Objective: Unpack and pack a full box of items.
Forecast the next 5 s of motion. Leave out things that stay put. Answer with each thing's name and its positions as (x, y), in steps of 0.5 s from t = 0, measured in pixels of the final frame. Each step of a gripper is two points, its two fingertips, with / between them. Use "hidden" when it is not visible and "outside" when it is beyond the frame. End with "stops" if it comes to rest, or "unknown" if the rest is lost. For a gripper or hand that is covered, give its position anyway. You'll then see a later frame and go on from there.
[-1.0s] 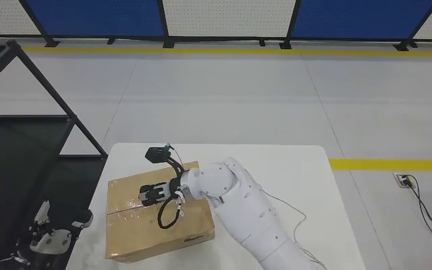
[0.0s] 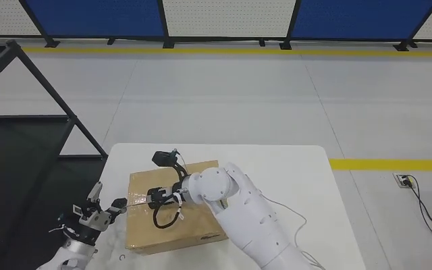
robot's left gripper: (125, 201)/(97, 183) (125, 196)/(93, 179) (116, 198)/(79, 183) (122, 196)/(85, 180) (122, 193)/(82, 178) (118, 192)/(78, 177) (109, 193)/(60, 182) (112, 198)/(63, 186) (130, 205)/(95, 187) (125, 203)/(89, 185) (104, 201)/(58, 189)
robot's right gripper: (147, 200)/(148, 200) (159, 200)/(160, 200) (167, 199)/(168, 199) (190, 196)/(190, 196) (220, 188)/(220, 188) (223, 182)/(223, 182) (228, 182)/(228, 182) (237, 182)/(238, 182) (233, 178)/(233, 178) (203, 185)/(204, 185) (164, 194)/(165, 194)

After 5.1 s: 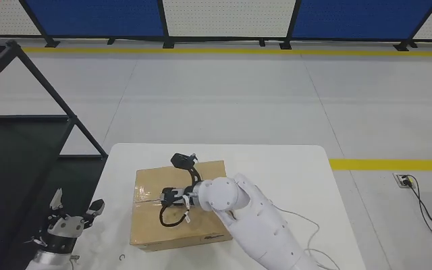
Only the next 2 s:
robot's left gripper: (103, 201)/(57, 189) (103, 201)/(56, 188) (99, 197)/(49, 183) stops
robot's right gripper: (161, 197)/(162, 197) (151, 184)/(151, 184) (185, 165)/(188, 166) (179, 169)/(201, 169) (179, 169)/(201, 169)

